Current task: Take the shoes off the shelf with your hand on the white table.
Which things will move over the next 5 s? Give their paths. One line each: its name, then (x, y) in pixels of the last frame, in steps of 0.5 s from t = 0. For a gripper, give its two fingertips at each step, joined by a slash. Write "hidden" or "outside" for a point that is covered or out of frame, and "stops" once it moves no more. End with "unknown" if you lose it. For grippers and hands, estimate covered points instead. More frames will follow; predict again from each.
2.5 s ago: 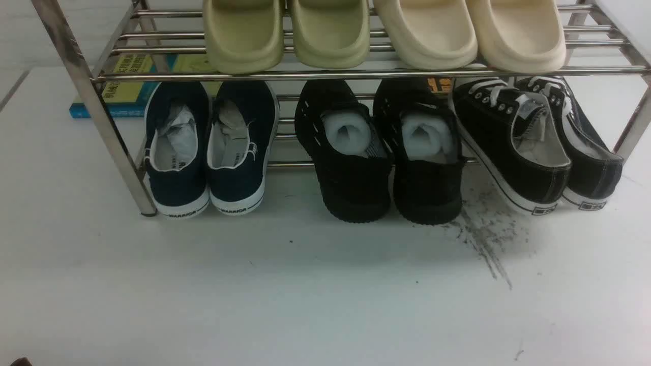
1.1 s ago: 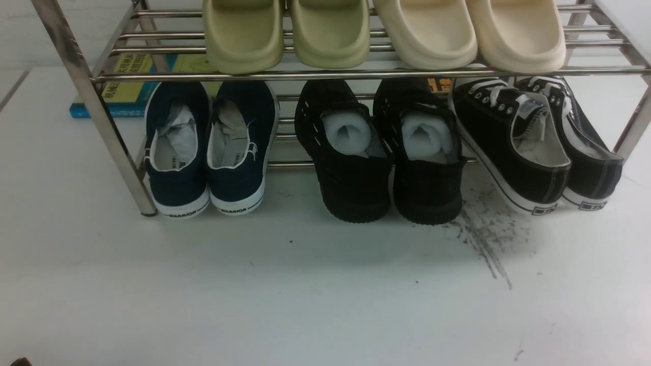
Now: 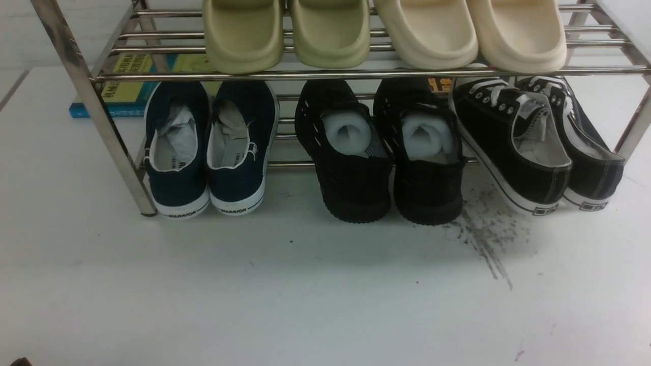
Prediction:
black canvas sneaker with white laces: (511, 141) (511, 141) (511, 141) (511, 141) (511, 141) (511, 141) (520, 141) (544, 137) (585, 143) (610, 139) (594, 234)
robot's right gripper: outside outside (572, 164)/(584, 165) (493, 147)/(519, 140) (486, 159)/(511, 150) (481, 162)/(503, 152) (494, 159)/(495, 159) (523, 147)/(525, 147) (573, 154)/(574, 153) (597, 140)/(599, 139) (594, 262)/(596, 261)

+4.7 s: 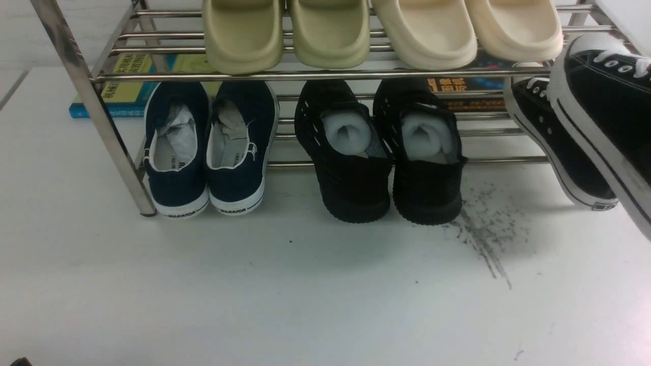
black canvas sneaker with white laces: (620, 137) (577, 299) hidden hidden (445, 293) (457, 293) (407, 312) (367, 309) (355, 305) (350, 300) (350, 300)
robot's right gripper: (628, 146)/(630, 146) (568, 332)/(570, 331) outside (331, 361)/(334, 360) (372, 350)/(375, 350) (410, 361)/(413, 360) outside outside outside outside (283, 351)/(341, 326)

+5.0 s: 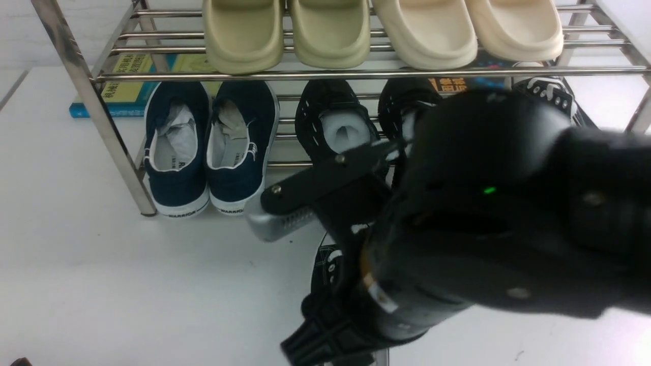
black canvas sneaker with white laces: (572, 139) (572, 139) (572, 139) (572, 139) (572, 139) (591, 155) (611, 171) (617, 195) (570, 252) (522, 310) (461, 289)
robot's right gripper: (283, 351)/(341, 326) (475, 149)/(519, 143) (617, 202)/(639, 202) (576, 159)/(609, 155) (541, 162)/(578, 151) (534, 168)/(558, 158) (568, 182)/(569, 181) (612, 236)/(614, 236) outside outside (405, 315)/(407, 315)

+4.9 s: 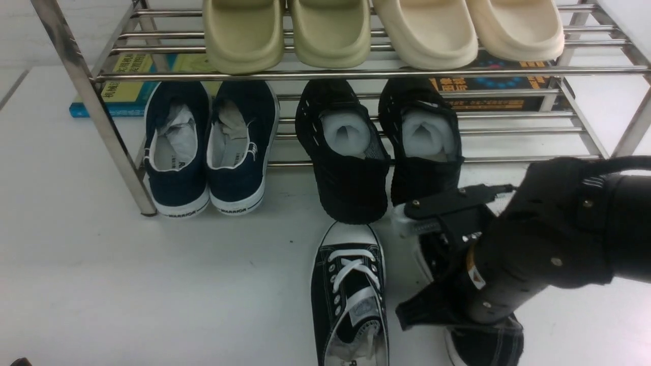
black canvas sneaker with white laces: (467, 288) (448, 291) (434, 294) (424, 296) stops
robot's right gripper: (414, 328)/(416, 327) (398, 315)/(400, 315) (374, 330)/(377, 329) (351, 345)/(369, 341) (353, 332)/(415, 322) (476, 283)/(515, 275) outside outside outside outside (645, 326)/(646, 324)

